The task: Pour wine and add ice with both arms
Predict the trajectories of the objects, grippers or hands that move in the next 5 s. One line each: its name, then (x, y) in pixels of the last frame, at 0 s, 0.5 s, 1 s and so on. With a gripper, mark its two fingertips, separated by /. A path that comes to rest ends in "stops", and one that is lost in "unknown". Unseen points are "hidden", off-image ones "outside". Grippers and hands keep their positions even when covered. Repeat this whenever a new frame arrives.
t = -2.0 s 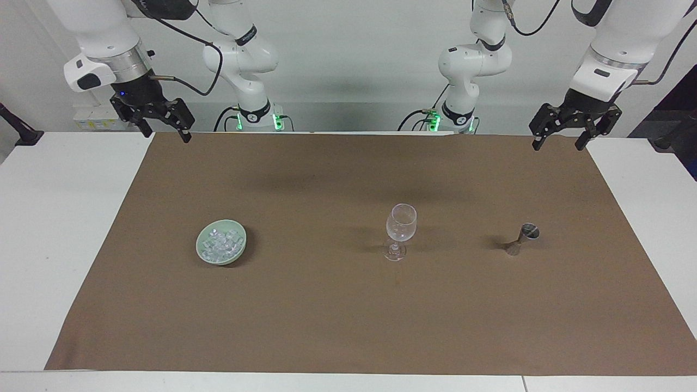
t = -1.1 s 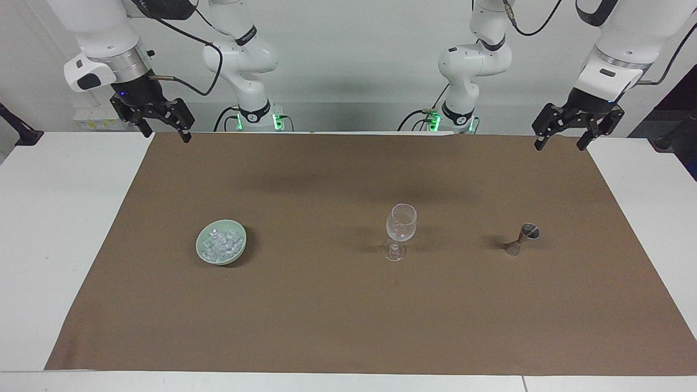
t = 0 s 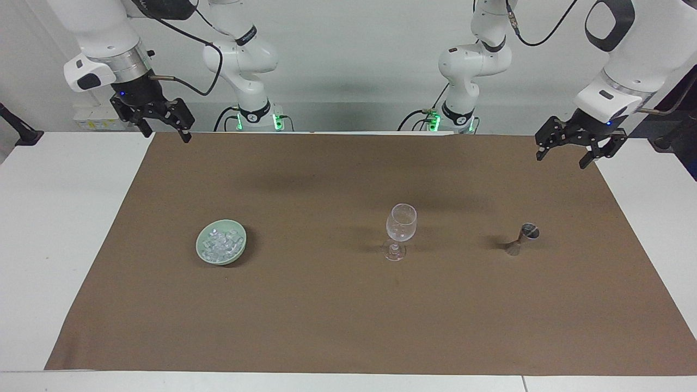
robot's left gripper: (541, 158)/(581, 165) (567, 167)/(606, 183) (583, 184)/(613, 209) (578, 198)/(601, 227) (556, 208)/(571, 239) (548, 218)/(562, 248) (531, 222)/(543, 252) (524, 224)/(536, 253) (515, 227)/(525, 255) (514, 231)/(523, 254) (518, 231)/(529, 255)

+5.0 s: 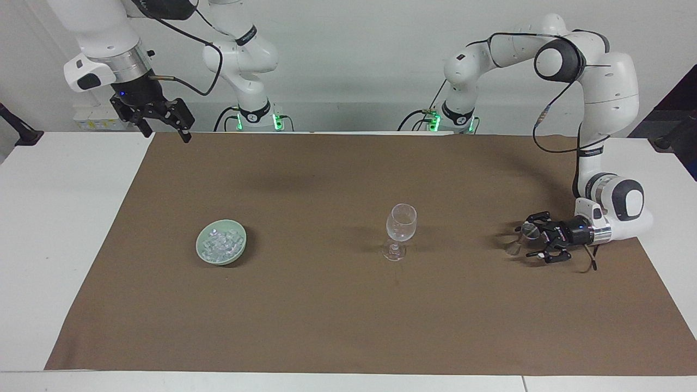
metal jigger: (522, 240) (522, 240) (522, 240) (522, 240) (522, 240) (522, 240) (520, 239) (517, 235) (496, 225) (467, 217) (451, 213)
robot's left gripper: (518, 231)/(529, 255) (516, 232)/(527, 254) (515, 234)/(524, 251) (516, 235)/(523, 249) (516, 236)/(523, 249) (517, 238)/(521, 247) (515, 239)/(518, 246) (514, 234)/(517, 240) (493, 222)/(495, 228) (461, 218)/(463, 225) (445, 215)/(447, 222)

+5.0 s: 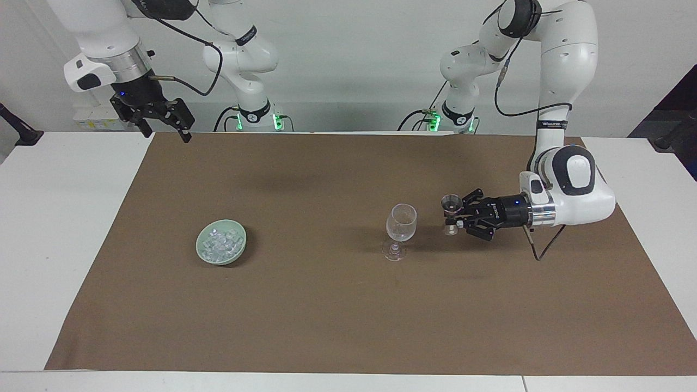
metal jigger: (451, 213) (439, 211) (440, 210) (436, 212) (435, 210) (433, 207) (432, 209) (431, 206) stops
robot's left gripper: (446, 215)/(447, 222) (434, 213)/(436, 220) (435, 212)/(437, 219) (430, 214)/(432, 221) (431, 212)/(433, 219) (429, 209)/(430, 216) (429, 211)/(430, 218) (430, 207)/(432, 214) stops

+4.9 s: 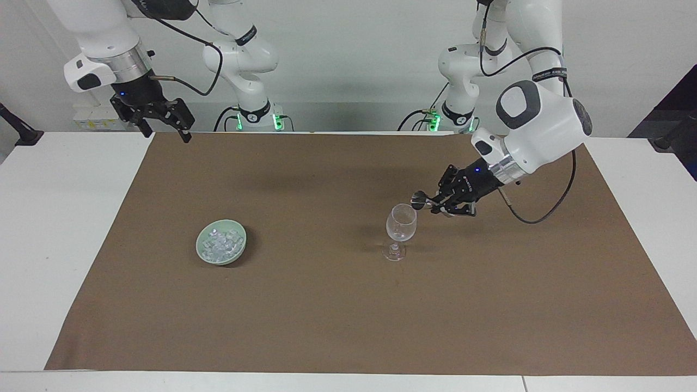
metal jigger: (430, 204) (430, 204) (430, 204) (431, 204) (429, 203) (427, 201) (430, 200) (431, 195) (431, 195) (436, 196) (480, 207)
robot's left gripper: (431, 205)/(434, 212) (431, 204)/(433, 211) (432, 205)/(435, 212) (430, 204)/(433, 211) (433, 204)/(436, 211) (428, 202)/(432, 208) (430, 200)/(433, 206) (433, 194)/(437, 200) (433, 194)/(436, 200) (438, 196)/(441, 202) (481, 206)/(486, 212)
robot's right gripper: (151, 135)/(187, 139) (151, 135)/(187, 139) (151, 135)/(187, 139) (151, 135)/(187, 139) (151, 135)/(187, 139) (150, 134)/(186, 139) (146, 136)/(182, 141) (145, 136)/(182, 141) (145, 136)/(182, 142) (146, 137)/(182, 142) (155, 154)/(191, 158)

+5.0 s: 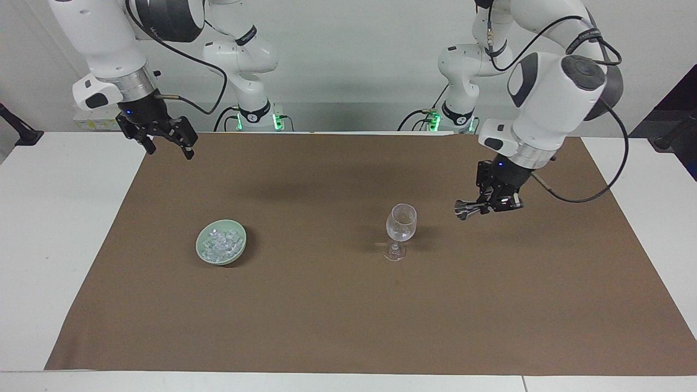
metal jigger: (479, 207) (522, 216) (543, 215) (543, 218) (541, 222) (539, 223) stops
robot's left gripper: (480, 205)/(485, 212) (525, 216)/(529, 223) (542, 213)/(545, 220) (532, 220)/(535, 226) (536, 221)/(539, 227) (533, 222)/(535, 229) (531, 223)/(533, 230) (534, 218)/(543, 236) (565, 209)/(576, 230) (584, 185)/(595, 209) (567, 179)/(584, 205)
robot's right gripper: (155, 153)/(191, 157) (176, 192)/(213, 190) (182, 221)/(218, 218) (198, 235)/(231, 231) (204, 234)/(236, 230) (204, 235)/(235, 231) (207, 241)/(235, 238) (207, 243)/(233, 239) (208, 244)/(231, 241) (212, 243)/(227, 242) (216, 243)/(226, 242)

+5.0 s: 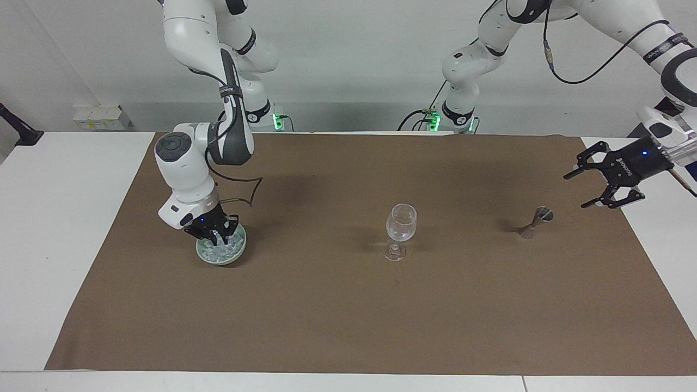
clear ice cube: (219, 241) (219, 240) (215, 222) (246, 209) (289, 201) (345, 196) (385, 197) (400, 204) (403, 208) (405, 208) (404, 219)
robot's left gripper: (568, 179)/(585, 205) (545, 178)/(570, 200) (545, 172)/(579, 184) (547, 153)/(584, 155) (547, 148)/(584, 148) (543, 149)/(580, 148) (532, 152)/(570, 152) (529, 159)/(567, 159) (532, 159)/(570, 159) stops
robot's right gripper: (216, 243)/(226, 242) (217, 241)/(224, 240) (212, 222)/(220, 221) (246, 206)/(255, 207) (283, 201)/(291, 201) (348, 194)/(356, 194) (383, 196)/(391, 196) (398, 206)/(406, 206) (398, 212)/(406, 212) (404, 209)/(412, 208) (403, 209)/(412, 209)

